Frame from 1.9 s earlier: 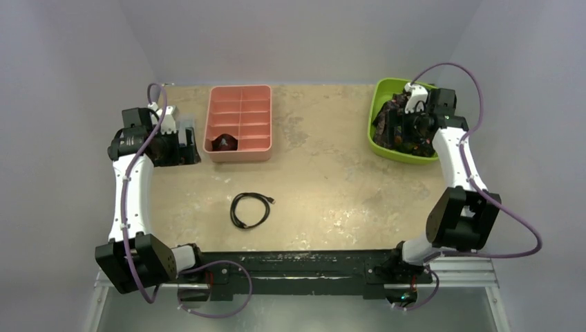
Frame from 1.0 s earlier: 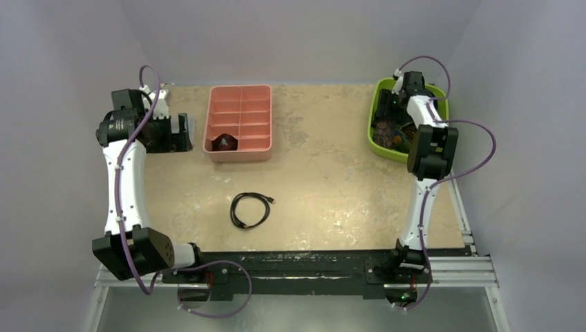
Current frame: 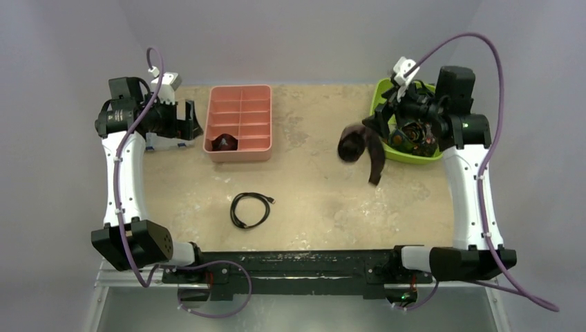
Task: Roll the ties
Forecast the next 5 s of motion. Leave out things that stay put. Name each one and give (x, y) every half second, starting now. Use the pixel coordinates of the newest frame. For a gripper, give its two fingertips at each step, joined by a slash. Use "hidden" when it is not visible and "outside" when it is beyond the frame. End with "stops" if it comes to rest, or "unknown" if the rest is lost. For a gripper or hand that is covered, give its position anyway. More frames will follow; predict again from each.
dark brown patterned tie: (361, 149) (347, 182) (342, 195) (321, 169) (313, 153) (345, 175) (358, 176) (359, 174) (355, 177) (352, 181) (349, 185)
coiled black cable: (250, 210) (250, 210) (250, 210) (250, 210) (250, 210) (250, 210) (250, 210) (249, 210) (241, 207) (233, 205) (225, 203)
robot's left gripper: (178, 127)/(203, 131) (206, 140)/(226, 156) (211, 147)/(230, 162) (207, 133)/(229, 144) (223, 138)/(241, 153) (247, 170)/(255, 190) (278, 148)/(281, 164) (281, 142)/(282, 162) (279, 161)/(279, 161) (265, 152)/(265, 157) (241, 186)/(243, 196)
robot's right gripper: (364, 119)/(381, 96) (363, 186)/(372, 169) (342, 203)/(350, 187) (326, 173)/(326, 173) (360, 141)/(360, 141) (404, 213)/(404, 213) (409, 195)/(409, 195) (409, 185)/(409, 185) (413, 173)/(413, 173) (406, 182)/(411, 174) (406, 190)/(416, 177)

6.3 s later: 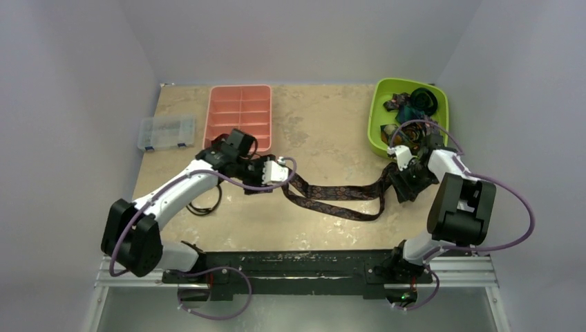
robot's left gripper: (269, 176)/(268, 191) (292, 184)/(287, 197) (264, 202)/(264, 202) (253, 187)/(253, 187) (246, 193)/(246, 193) (247, 189)/(247, 189) (249, 185)/(249, 185) (249, 183)/(249, 183) stops
robot's right gripper: (399, 200)/(411, 192) (408, 196)/(408, 196) (421, 187)/(421, 187) (430, 178)/(430, 178) (444, 216)/(444, 216) (449, 188)/(463, 180) (427, 204)/(436, 200) (424, 212)/(432, 208) (427, 202)/(434, 199) (430, 200)/(430, 200) (423, 190)/(427, 188)

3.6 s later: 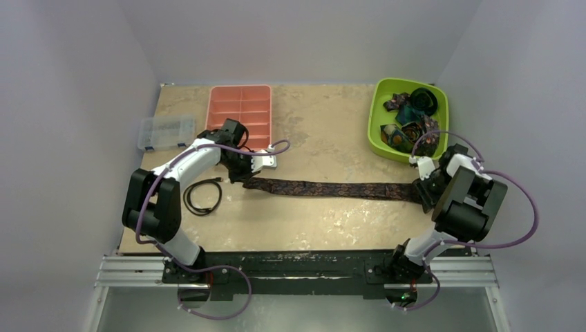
dark brown patterned tie: (346, 191) (346, 191) (347, 191) (347, 190) (347, 190) (348, 190) (348, 190) (350, 192) (368, 194) (375, 195) (370, 195)
robot's left gripper: (249, 183)/(249, 183) (249, 181)/(249, 181) (248, 181)/(248, 181) (246, 179)/(246, 179) (243, 170)/(246, 186) (261, 171)/(260, 190) (260, 169)/(259, 188) (255, 152)/(259, 174) (263, 144)/(270, 169) (274, 158)/(281, 180) (287, 171)/(289, 195)
robot's right gripper: (424, 211)/(432, 207) (426, 204)/(432, 201) (434, 191)/(434, 191) (421, 192)/(427, 189) (421, 192)/(428, 188) (424, 189)/(436, 185) (424, 195)/(436, 193) (438, 201)/(438, 201) (474, 194)/(474, 194) (425, 187)/(425, 187) (407, 193)/(407, 193)

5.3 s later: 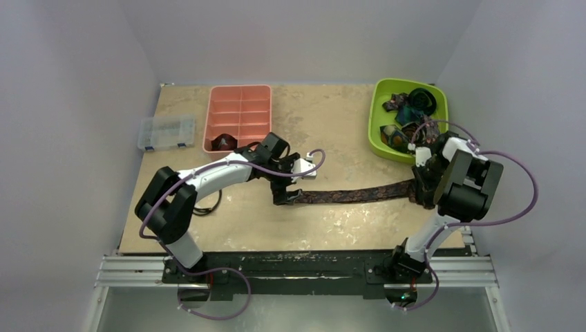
dark brown patterned tie: (366, 195) (376, 195) (390, 195) (391, 196) (385, 196) (383, 196) (383, 196) (381, 196) (374, 197) (370, 197) (369, 195)
robot's left gripper: (292, 180)/(294, 204) (294, 180)/(295, 204) (294, 179)/(296, 203) (294, 179)/(297, 203) (307, 174)/(310, 198) (308, 176)/(312, 199) (308, 180)/(312, 203) (322, 182)/(326, 205) (326, 195)/(327, 200) (312, 199)/(314, 206) (307, 196)/(311, 204)
robot's right gripper: (420, 201)/(420, 201) (450, 205)/(450, 205) (493, 183)/(493, 183) (462, 185)/(462, 185) (419, 190)/(434, 187) (409, 177)/(414, 176) (409, 165)/(415, 164) (400, 187)/(406, 186) (400, 187)/(405, 186) (390, 180)/(396, 179) (375, 179)/(380, 178)

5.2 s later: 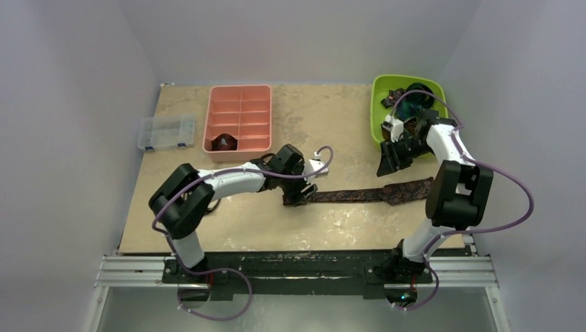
robot's left gripper: (301, 190)/(306, 203) (290, 185)/(297, 201) (286, 170)/(295, 194) (296, 185)/(301, 205) (301, 199)/(301, 202) (291, 185)/(295, 199) (284, 198)/(287, 211) (285, 197)/(288, 208) (285, 194)/(289, 207) (286, 194)/(290, 208) (289, 201)/(292, 210)
robot's right gripper: (377, 174)/(383, 172) (383, 182)/(390, 177) (359, 139)/(372, 132) (341, 174)/(348, 172) (337, 183)/(343, 181) (324, 188)/(326, 187) (308, 199)/(308, 199) stops

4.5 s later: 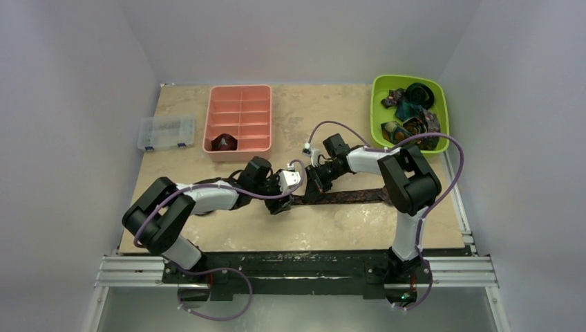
robot's left gripper: (286, 194)/(290, 208) (289, 201)/(292, 210) (298, 190)/(300, 196) (285, 191)/(292, 206) (288, 195)/(292, 203) (308, 194)/(310, 201) (305, 198)/(307, 204) (306, 195)/(308, 202) (309, 193)/(311, 200) (301, 191)/(307, 208) (309, 191)/(313, 204)

